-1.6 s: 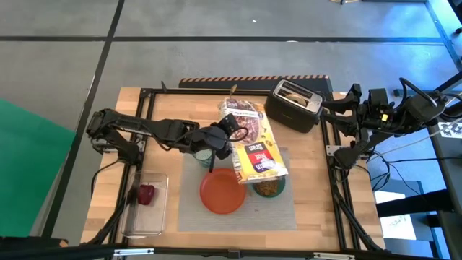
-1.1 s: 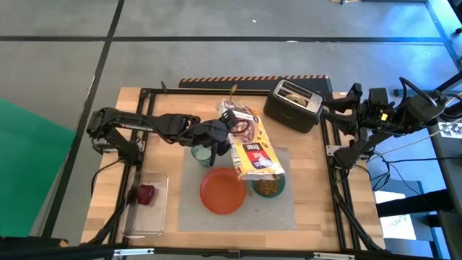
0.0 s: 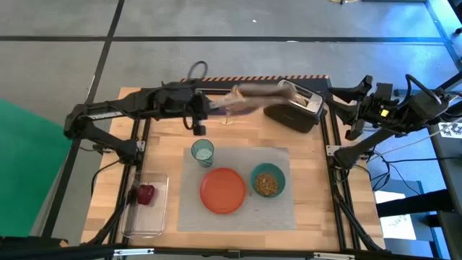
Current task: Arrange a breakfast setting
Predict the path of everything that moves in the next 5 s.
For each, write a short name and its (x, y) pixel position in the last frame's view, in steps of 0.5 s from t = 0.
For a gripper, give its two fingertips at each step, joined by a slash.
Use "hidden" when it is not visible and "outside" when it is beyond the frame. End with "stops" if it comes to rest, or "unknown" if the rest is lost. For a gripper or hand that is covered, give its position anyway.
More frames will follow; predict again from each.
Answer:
cereal box: (250, 100) (226, 87) (202, 74) (200, 72) (210, 79) (212, 91) (213, 97) (195, 86) (176, 84) (180, 93) (181, 92)
robot's left gripper: (218, 104)/(218, 107) (183, 87)/(186, 89) (179, 82)/(181, 84) (168, 82)/(169, 85) (178, 88)/(179, 91) (185, 89)/(187, 97) (198, 79)/(201, 85) (183, 66)/(183, 66) (168, 82)/(168, 82) (170, 94)/(171, 94) (169, 89)/(175, 93)
robot's right gripper: (324, 100)/(327, 91) (322, 88)/(327, 78) (279, 78)/(282, 70) (239, 68)/(239, 59) (234, 74)/(232, 69) (234, 83)/(234, 83) (235, 87)/(234, 87) (236, 79)/(235, 71) (246, 82)/(245, 73) stops

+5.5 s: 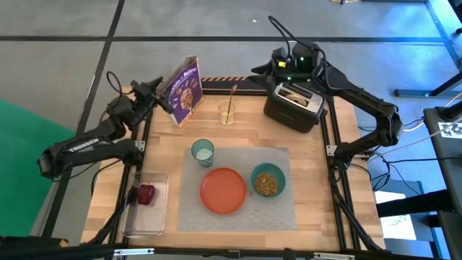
bagel half: (295, 100) (295, 100) (295, 100) (295, 100) (295, 99) (283, 94) (263, 93) (253, 107) (244, 122) (216, 158) (206, 176)
robot's left gripper: (163, 77)/(173, 84) (165, 69)/(175, 79) (196, 76)/(204, 88) (210, 84)/(217, 95) (211, 85)/(218, 96) (231, 87)/(236, 99) (244, 94)/(247, 104) (247, 96)/(248, 103) (240, 120)/(239, 121) (217, 156)/(216, 157) (205, 172)/(206, 173)
robot's right gripper: (249, 76)/(252, 70) (272, 81)/(279, 76) (293, 95)/(300, 89) (295, 104)/(302, 98) (298, 96)/(298, 96) (290, 84)/(290, 84) (272, 90)/(272, 90) (258, 101)/(258, 101) (259, 100)/(259, 97) (260, 100)/(262, 93) (262, 101)/(264, 95)

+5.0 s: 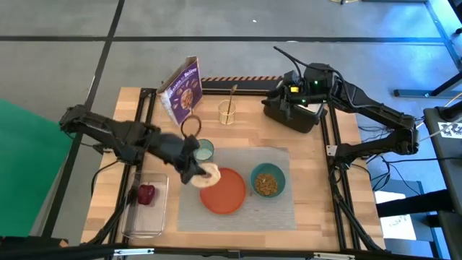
bagel half: (206, 176) (210, 186) (213, 193) stops
red apple: (146, 194) (146, 194) (146, 194) (146, 194) (146, 194) (146, 194) (146, 194) (146, 195) (147, 196) (147, 197) (158, 188)
robot's left gripper: (205, 172)/(206, 173) (211, 193)/(212, 193) (209, 189)/(212, 191) (202, 186)/(209, 189) (165, 188)/(172, 192) (142, 183)/(153, 186) (139, 189)/(155, 193) (138, 193)/(153, 197) stops
robot's right gripper: (262, 101)/(264, 95) (262, 100)/(265, 92) (267, 97)/(270, 89) (269, 99)/(272, 91) (269, 98)/(272, 90) (269, 93)/(273, 86) (267, 89)/(271, 83) stops

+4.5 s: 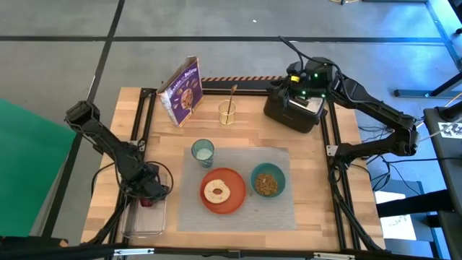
red apple: (147, 197) (158, 188) (168, 179) (186, 149) (204, 130) (215, 128) (220, 128) (221, 126) (223, 128) (224, 130) (227, 136)
robot's left gripper: (138, 189)/(153, 194) (138, 191)/(150, 196) (159, 176)/(167, 186) (183, 140)/(187, 157) (203, 119)/(206, 137) (218, 117)/(220, 135) (218, 117)/(220, 134) (220, 116)/(223, 133) (223, 119)/(224, 136) (223, 119)/(225, 137) (211, 117)/(215, 140)
robot's right gripper: (266, 88)/(270, 83) (266, 87)/(270, 82) (260, 89)/(262, 84) (234, 121)/(232, 113) (226, 125)/(223, 117) (224, 125)/(222, 117) (223, 124)/(222, 122) (223, 128)/(222, 124) (223, 125)/(223, 124) (223, 124)/(223, 124) (225, 120)/(225, 120)

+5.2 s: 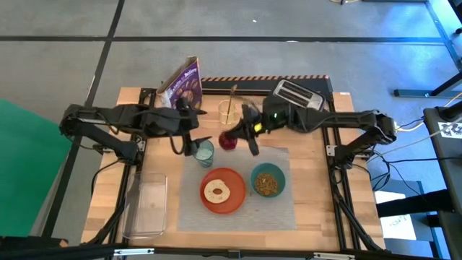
red apple: (228, 140) (231, 168) (232, 175) (233, 180) stops
gold spoon: (230, 103) (230, 103) (230, 103) (230, 103) (230, 103) (230, 103) (230, 103) (232, 101) (234, 99) (235, 97) (241, 105)
robot's left gripper: (207, 114)/(211, 137) (197, 97)/(205, 119) (196, 92)/(205, 113) (193, 92)/(204, 112) (211, 86)/(222, 102) (225, 88)/(235, 96) (227, 86)/(235, 92) (229, 92)/(235, 96) (235, 96)/(235, 97) (240, 91)/(240, 92) (245, 94)/(245, 95)
robot's right gripper: (225, 136)/(225, 135) (227, 163)/(227, 162) (225, 179)/(225, 179) (228, 180)/(227, 173) (238, 139)/(241, 130) (260, 110)/(263, 105) (261, 104)/(265, 98) (261, 104)/(265, 98) (261, 104)/(265, 98) (262, 102)/(266, 96) (262, 92)/(264, 86)

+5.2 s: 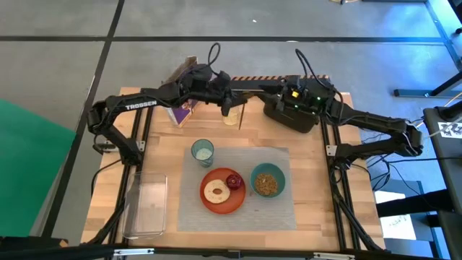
gold spoon: (243, 108) (243, 113) (242, 114) (241, 115) (236, 114) (215, 125) (194, 135) (182, 147) (184, 159) (186, 172) (187, 173)
robot's left gripper: (247, 101)/(247, 101) (247, 106)/(247, 106) (245, 106)/(245, 106) (246, 108)/(246, 109) (246, 108)/(247, 111) (241, 107)/(241, 107) (199, 129)/(199, 129) (178, 158)/(178, 158) (187, 180)/(188, 180) (188, 176)/(188, 176) (191, 176)/(192, 176)
robot's right gripper: (256, 92)/(259, 86) (250, 93)/(251, 89) (250, 94)/(251, 86) (244, 96)/(244, 95) (247, 88)/(247, 87) (245, 91)/(246, 89) (254, 84)/(258, 77) (257, 81)/(262, 76) (256, 83)/(261, 79) (255, 91)/(259, 86) (255, 90)/(260, 84)

